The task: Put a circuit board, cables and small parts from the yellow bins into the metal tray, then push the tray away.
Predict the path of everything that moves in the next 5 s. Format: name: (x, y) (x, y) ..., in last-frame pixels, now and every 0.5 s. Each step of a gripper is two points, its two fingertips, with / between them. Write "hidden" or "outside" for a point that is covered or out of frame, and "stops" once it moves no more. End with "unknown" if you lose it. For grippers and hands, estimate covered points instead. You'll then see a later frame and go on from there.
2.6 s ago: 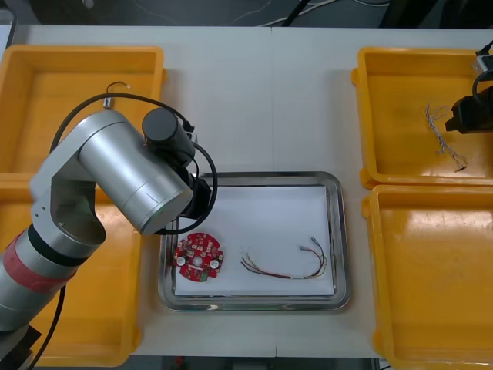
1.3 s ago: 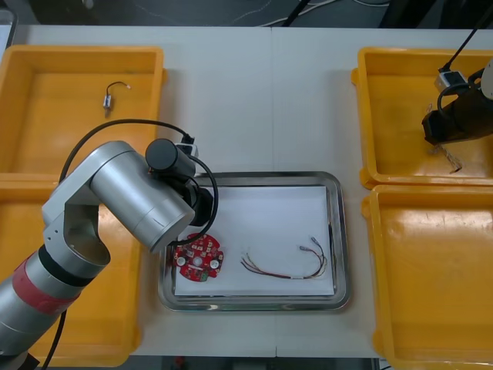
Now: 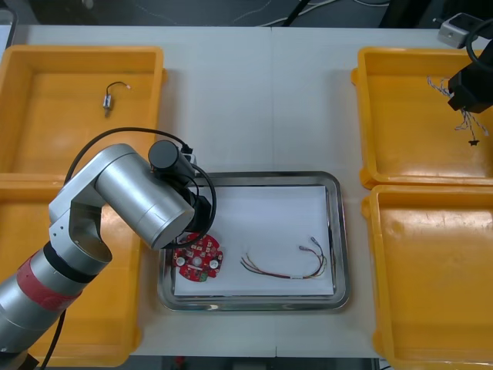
twisted black and white cable: (458, 110) (429, 115) (400, 132) (374, 152) hidden hidden hidden hidden (291, 210) stops
left gripper: (178, 212)/(195, 215) (178, 207)/(198, 210) (175, 196)/(195, 199) (159, 174)/(181, 177) (133, 139)/(153, 142) (100, 110)/(119, 113) (75, 91)/(93, 94) (82, 85)/(101, 87) (97, 95)/(116, 97) (99, 101)/(118, 103) (101, 101)/(117, 103)
right gripper: (452, 103)/(456, 100) (426, 112)/(430, 109) (400, 133)/(404, 130) (376, 155)/(380, 151) (348, 185)/(351, 182) (323, 206)/(325, 202) (302, 217)/(303, 212) (289, 215)/(290, 210) (288, 221)/(290, 212) (303, 210)/(306, 193) (328, 175)/(333, 158)

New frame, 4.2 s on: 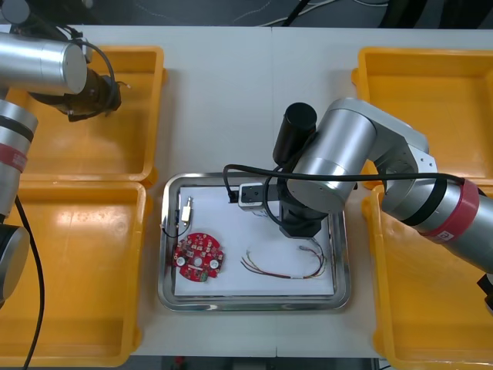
left gripper: (99, 100)/(117, 103) (99, 101)/(118, 103) (102, 101)/(116, 102) (106, 102)/(115, 103) (108, 106)/(117, 108) (100, 100)/(116, 102) (97, 95)/(116, 97) (102, 91)/(121, 93) (101, 97)/(119, 99) (102, 100)/(114, 103) (104, 107)/(114, 109)
right gripper: (289, 227)/(291, 210) (312, 199)/(315, 181) (339, 159)/(345, 143) (372, 128)/(381, 113) (426, 134)/(434, 122) (456, 162)/(463, 151) (472, 191)/(476, 179) (476, 205)/(480, 193) stops

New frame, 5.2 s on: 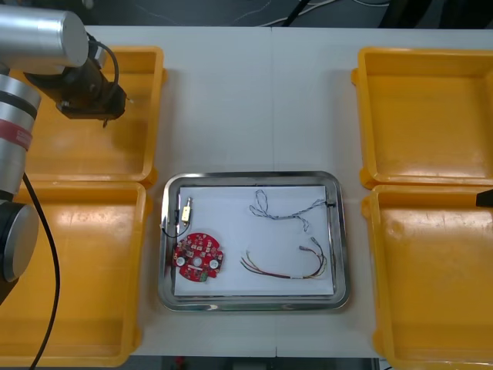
small silver solenoid with wire: (112, 109) (115, 109) (140, 112) hidden (196, 191) (204, 201) (205, 209) (204, 210) (209, 207) stops
left gripper: (106, 110)/(115, 113) (106, 111)/(115, 114) (139, 129)/(149, 131) (171, 187)/(180, 189) (189, 196)/(198, 198) (195, 204)/(204, 206) (196, 212)/(206, 214) (196, 213)/(205, 215) (200, 209)/(210, 211) (196, 208)/(213, 213) (195, 210)/(214, 215)

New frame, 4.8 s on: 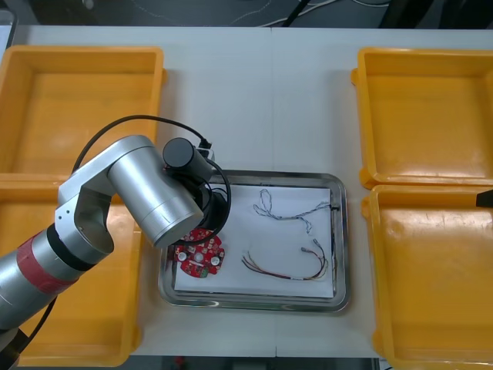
left gripper: (196, 208)/(214, 213) (195, 214)/(214, 218) (186, 185)/(206, 190) (145, 156)/(162, 161) (95, 158)/(110, 163) (59, 161)/(73, 166) (56, 155)/(70, 160) (63, 152)/(77, 157) stops
right gripper: (476, 205)/(480, 193) (476, 205)/(480, 193) (476, 205)/(480, 193) (476, 205)/(480, 193) (476, 205)/(480, 193) (470, 208)/(474, 196) (437, 220)/(442, 208) (376, 241)/(384, 227) (334, 260)/(344, 244) (293, 280)/(302, 264) (266, 302)/(272, 285)

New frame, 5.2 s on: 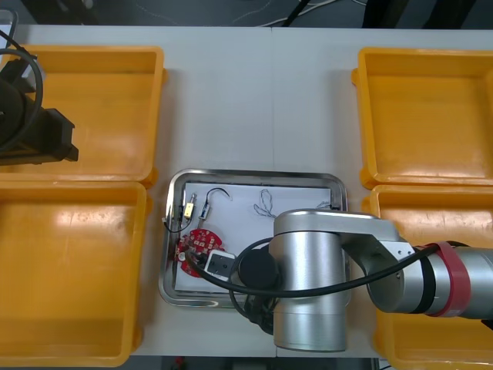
metal tray: (256, 240) (256, 240) (256, 240) (256, 238) (257, 228) (257, 214) (257, 193) (260, 173) (263, 155) (260, 135) (260, 115)
red circuit board: (200, 253) (200, 253) (200, 253) (201, 250) (203, 238) (203, 223) (204, 204) (209, 183) (212, 167) (211, 148) (213, 129)
red, black and yellow cable: hidden (286, 264) (286, 264) (286, 262) (286, 253) (286, 240) (286, 218) (289, 197) (291, 179) (289, 158) (289, 138)
twisted black and white cable: (294, 211) (294, 211) (294, 211) (295, 210) (298, 203) (298, 190) (297, 170) (300, 151) (301, 137) (299, 118) (298, 99)
small yellow solenoid with wire: (184, 213) (184, 213) (184, 213) (185, 210) (188, 199) (189, 185) (189, 167) (193, 149) (196, 135) (195, 117) (197, 99)
small silver solenoid with wire: (209, 207) (209, 207) (209, 207) (210, 204) (215, 193) (216, 180) (215, 162) (220, 144) (222, 129) (220, 111) (221, 93)
right gripper: (260, 311)/(264, 294) (257, 321)/(260, 303) (255, 324)/(258, 306) (251, 315)/(253, 299) (253, 304)/(255, 288) (256, 289)/(259, 273) (262, 262)/(264, 246) (268, 238)/(269, 221) (272, 218)/(272, 202) (270, 195)/(271, 179) (271, 173)/(272, 157)

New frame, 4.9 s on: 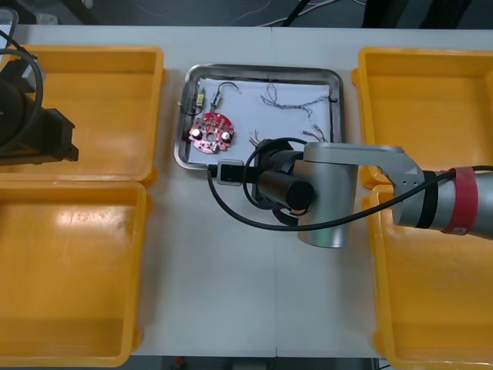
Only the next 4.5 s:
metal tray: (260, 119) (263, 102) (264, 86) (257, 76) (256, 73) stops
red circuit board: (212, 133) (216, 116) (217, 100) (210, 92) (210, 88) stops
red, black and yellow cable: (288, 142) (291, 124) (290, 110) (285, 98) (284, 93) stops
twisted black and white cable: (297, 102) (301, 86) (300, 73) (292, 62) (291, 58) stops
small yellow solenoid with wire: (196, 102) (201, 86) (203, 72) (196, 64) (195, 61) stops
small silver solenoid with wire: (220, 96) (225, 81) (226, 66) (219, 58) (218, 55) stops
right gripper: (270, 177)/(271, 161) (274, 158)/(275, 142) (273, 141)/(274, 126) (268, 130)/(269, 115) (267, 126)/(268, 110) (266, 127)/(267, 111) (261, 133)/(262, 118) (259, 141)/(260, 125) (271, 166)/(273, 148) (306, 168)/(313, 152)

